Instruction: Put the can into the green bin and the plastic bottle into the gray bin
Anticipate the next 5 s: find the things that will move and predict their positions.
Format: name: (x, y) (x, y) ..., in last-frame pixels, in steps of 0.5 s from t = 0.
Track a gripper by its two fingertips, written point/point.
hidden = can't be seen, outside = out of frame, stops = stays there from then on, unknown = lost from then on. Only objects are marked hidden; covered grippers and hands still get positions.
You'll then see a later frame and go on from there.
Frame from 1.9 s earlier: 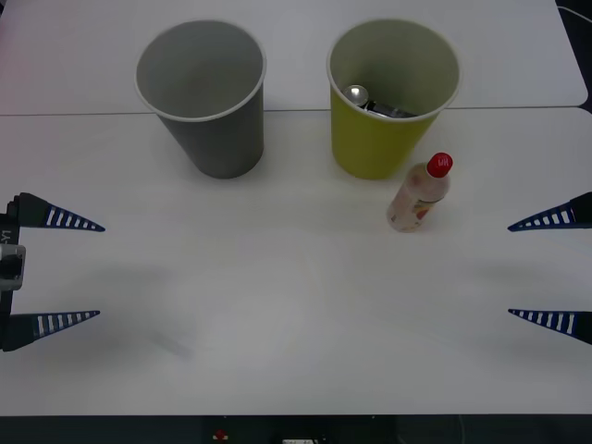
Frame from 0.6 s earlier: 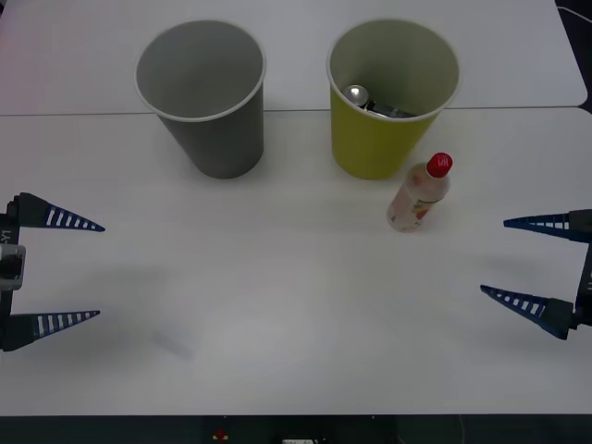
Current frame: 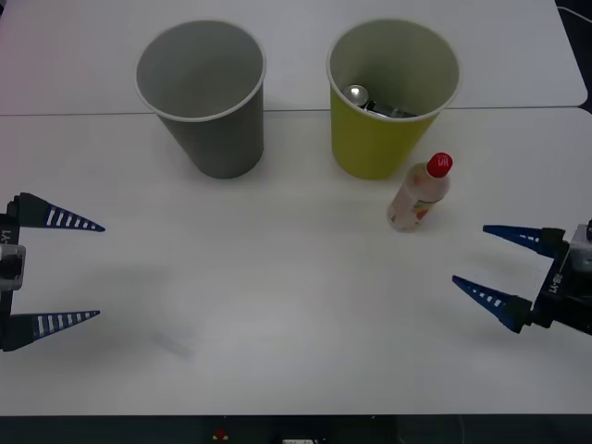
plastic bottle with red cap: (418, 194) (418, 194) (418, 194) (418, 194) (418, 194) (414, 194) (417, 193) (430, 191) (442, 188) (437, 172) (425, 151)
robot's right gripper: (459, 277)/(486, 231) (439, 261)/(470, 222) (416, 244)/(450, 211) (394, 224)/(432, 194) (381, 212)/(420, 183) (383, 202)/(409, 183) (389, 197)/(397, 191) (402, 202)/(409, 195) (421, 201)/(426, 192) (425, 187)/(430, 177) (405, 168)/(411, 159)

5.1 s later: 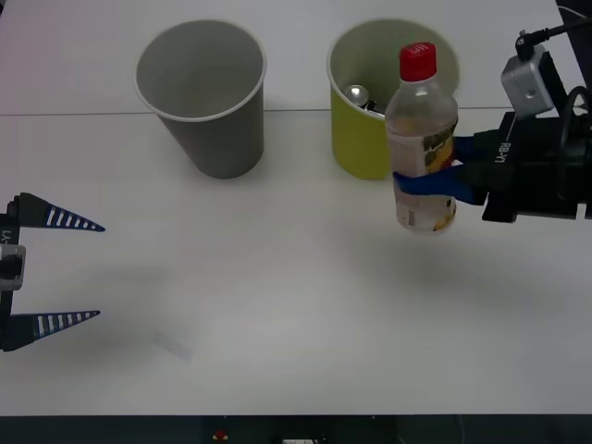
plastic bottle with red cap: (422, 145) (368, 102) (304, 46) (240, 15) (202, 8) (195, 29) (213, 86) (222, 114) stops
robot's right gripper: (397, 164)/(403, 154) (344, 117)/(351, 106) (281, 55)/(289, 46) (219, 17)/(229, 10) (176, 5)/outside (161, 12)/outside (150, 18)/outside (199, 42)/outside (266, 90)/(303, 29) (338, 153)/(368, 85) (420, 209)/(434, 134)

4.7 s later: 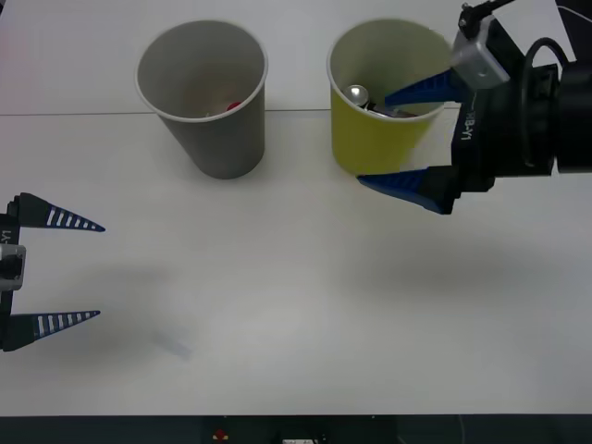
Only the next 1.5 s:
robot's right gripper: (366, 174)/(390, 103) (434, 217)/(444, 144) (475, 229)/(477, 158) (504, 261)/(499, 189)

